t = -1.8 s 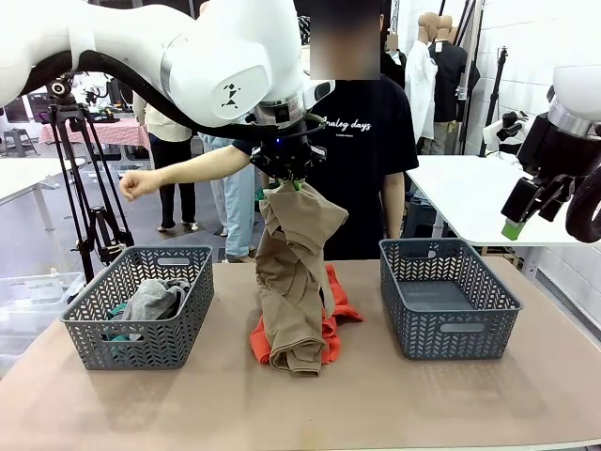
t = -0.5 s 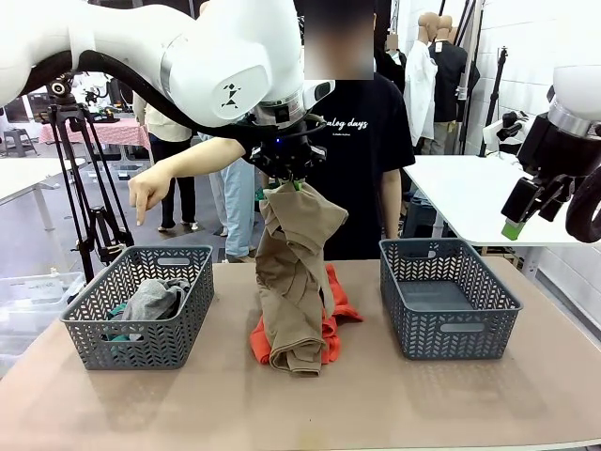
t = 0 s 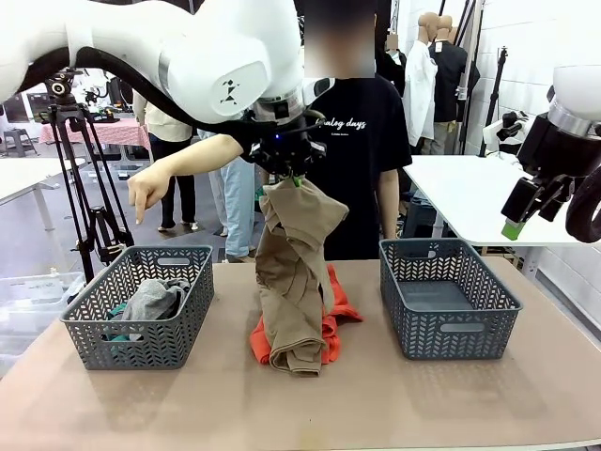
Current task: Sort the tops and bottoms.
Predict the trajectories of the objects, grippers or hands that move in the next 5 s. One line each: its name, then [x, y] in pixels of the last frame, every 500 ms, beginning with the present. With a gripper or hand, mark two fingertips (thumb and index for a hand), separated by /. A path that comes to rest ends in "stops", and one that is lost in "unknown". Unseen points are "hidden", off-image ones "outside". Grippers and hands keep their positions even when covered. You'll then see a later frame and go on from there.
khaki trousers: [296, 272] [277, 240] [240, 237] [233, 215] [195, 177] [138, 128] [110, 116] [132, 144] [139, 182] [137, 201] [140, 207]
hand on the left: [131, 204]/[139, 223] [132, 199]/[141, 218] [128, 189]/[140, 207] [131, 192]/[144, 208] [133, 191]/[144, 207] [134, 189]/[141, 205] [165, 204]/[174, 216] [246, 253]/[251, 260] outside outside outside
robot's left gripper: [298, 180]/[294, 180] [251, 127]/[247, 127] [218, 109]/[214, 109] [216, 103]/[212, 102] outside outside outside outside [132, 77]/[127, 76] [126, 106]/[121, 106] [130, 115]/[125, 115]

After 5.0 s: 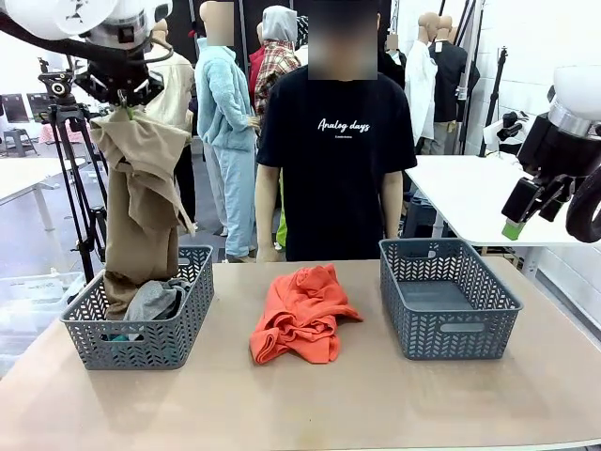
khaki trousers: [140, 207] [116, 237] [119, 248] [121, 259] [124, 271] [128, 283] [132, 295] stops
robot's left gripper: [130, 115]/[125, 115] [106, 166]/[101, 166] [122, 208]/[118, 209] [123, 212]/[119, 212] [140, 238]/[136, 239] [136, 268]/[132, 269] [135, 289]/[132, 289] [138, 279]/[134, 280] [144, 269]/[124, 275] [153, 259]/[114, 271] [155, 253]/[112, 267]

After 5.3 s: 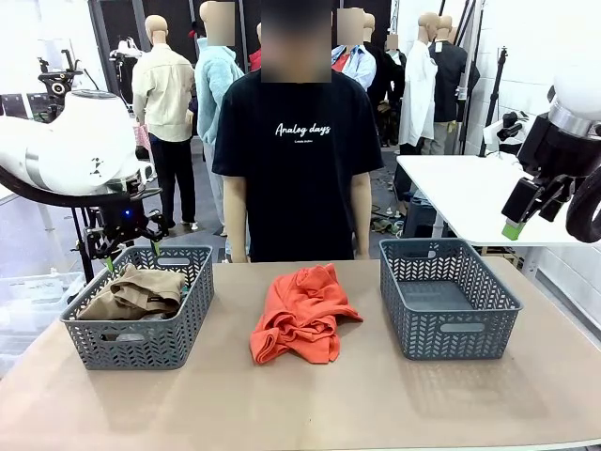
robot's left gripper: [155, 254]/[113, 268] [155, 254]/[113, 268] [155, 254]/[113, 268] [155, 254]/[113, 268] [155, 254]/[113, 268] [155, 254]/[113, 268] [155, 254]/[113, 268] [155, 254]/[113, 268] [155, 254]/[113, 268] [157, 257]/[112, 268] [178, 246]/[133, 246]

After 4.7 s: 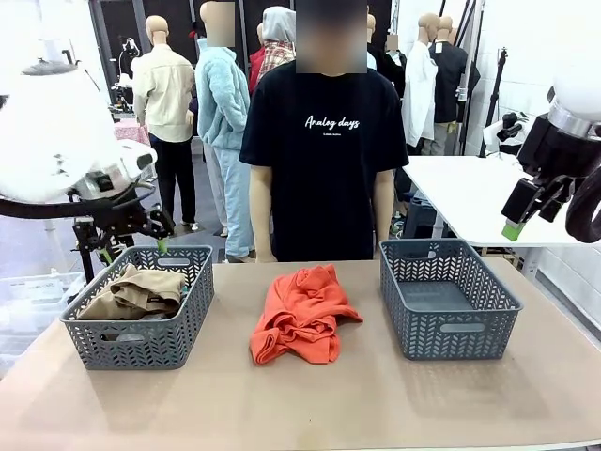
robot's left gripper: [163, 249]/[115, 257] [191, 254]/[150, 250] [215, 291]/[176, 284] stops
robot's right gripper: [545, 221]/[510, 237] [545, 221]/[510, 236] [544, 221]/[510, 236] [539, 210]/[505, 227] [431, 165]/[411, 184] [331, 205]/[318, 220] [323, 209]/[310, 223] [324, 238]/[306, 254] [312, 265]/[294, 283] [300, 289]/[283, 309] [305, 309]/[290, 329]

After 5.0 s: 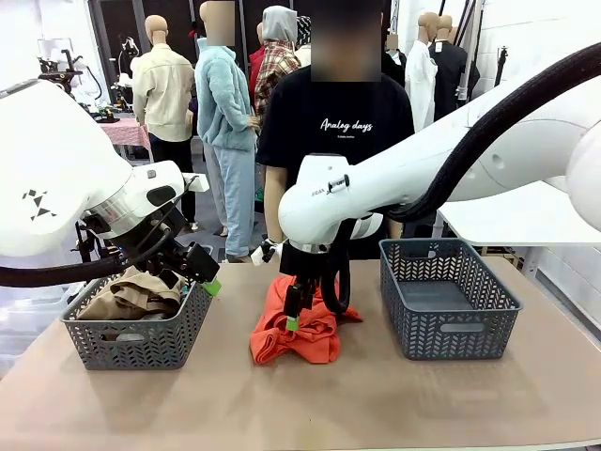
red Mickey Mouse shirt: [303, 315] [303, 316] [303, 319] [303, 312] [302, 287] [302, 262] [301, 227] [301, 210] stops
robot's right gripper: [305, 309]/[290, 329] [304, 322]/[290, 342] [305, 328]/[296, 342] [302, 333]/[300, 337] [304, 284]/[303, 286] [312, 184]/[310, 186] [311, 108]/[309, 112] [307, 100]/[305, 103] stops

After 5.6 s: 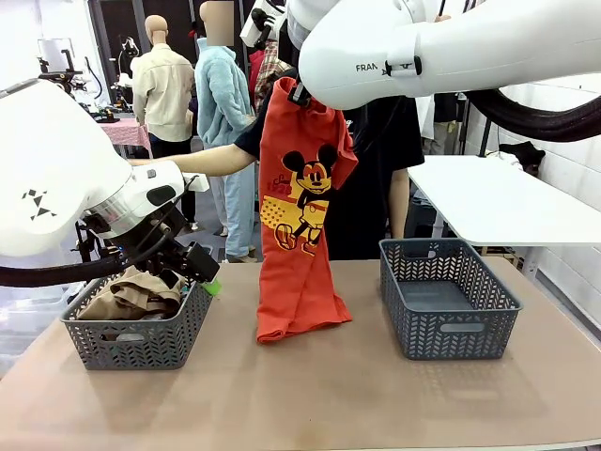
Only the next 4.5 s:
red Mickey Mouse shirt: [301, 210] [301, 210] [301, 210] [301, 210] [301, 210] [301, 210] [301, 209] [280, 185] [227, 126] [182, 111]
hand on the left: [115, 191]/[120, 208] [130, 195]/[138, 212] [141, 198]/[150, 215] [145, 197]/[155, 214] [154, 195]/[163, 213] [153, 196]/[163, 214] [154, 198]/[165, 216] [158, 197]/[167, 212] [162, 193]/[170, 201] [215, 193]/[220, 202]
robot's left gripper: [216, 291]/[177, 283] [216, 291]/[177, 283] [216, 291]/[177, 283] [213, 288]/[174, 281] [147, 261]/[110, 250] [91, 212]/[52, 205] [68, 220]/[26, 210] [66, 212]/[23, 202] stops
robot's right gripper: [307, 99]/[305, 103] [307, 99]/[305, 103] [307, 99]/[305, 103] [307, 99]/[305, 103] [307, 99]/[305, 103] [307, 99]/[305, 103] [307, 99]/[305, 103] [291, 69]/[288, 73] outside outside

